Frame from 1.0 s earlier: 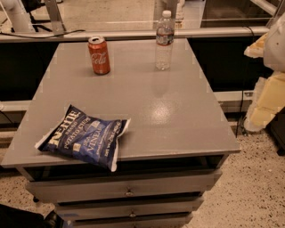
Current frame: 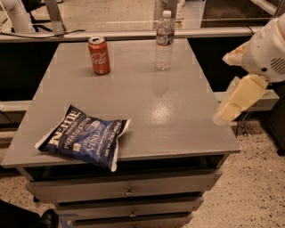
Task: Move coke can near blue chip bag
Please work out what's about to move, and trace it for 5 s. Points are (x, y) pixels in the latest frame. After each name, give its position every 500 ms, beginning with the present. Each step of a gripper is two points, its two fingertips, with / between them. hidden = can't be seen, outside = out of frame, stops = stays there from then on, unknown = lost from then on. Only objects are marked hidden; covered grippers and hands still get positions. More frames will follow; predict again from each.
robot gripper with yellow fingers: (217, 121)/(224, 58) (183, 111)/(199, 56) (150, 102)/(173, 53) (150, 101)/(173, 53) (137, 91)/(161, 45) (119, 79)/(145, 37) (101, 68)/(130, 32) (90, 69)/(118, 37) (83, 69)/(111, 41) (83, 64)/(102, 44) (85, 59)/(94, 46)

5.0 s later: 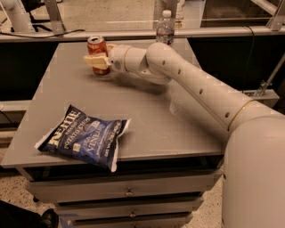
red coke can: (99, 55) (102, 55) (103, 62) (103, 68) (102, 67) (118, 75) (136, 89) (148, 103) (150, 114) (147, 117) (146, 118)
robot gripper with yellow fingers: (85, 59)/(94, 46) (88, 58)/(97, 46) (88, 65)/(96, 52) (87, 72)/(95, 58) (87, 70)/(95, 56) (103, 81)/(110, 64) (120, 95)/(127, 77) (133, 110)/(139, 91) (134, 122)/(140, 102) (131, 125)/(138, 105) (130, 126)/(137, 106)

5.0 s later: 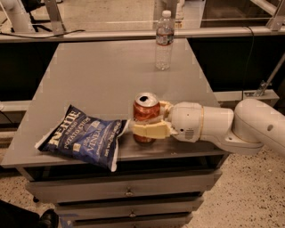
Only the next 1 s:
robot gripper with yellow fingers: (130, 126)/(137, 106) (129, 130)/(137, 104) (129, 141)/(143, 96)

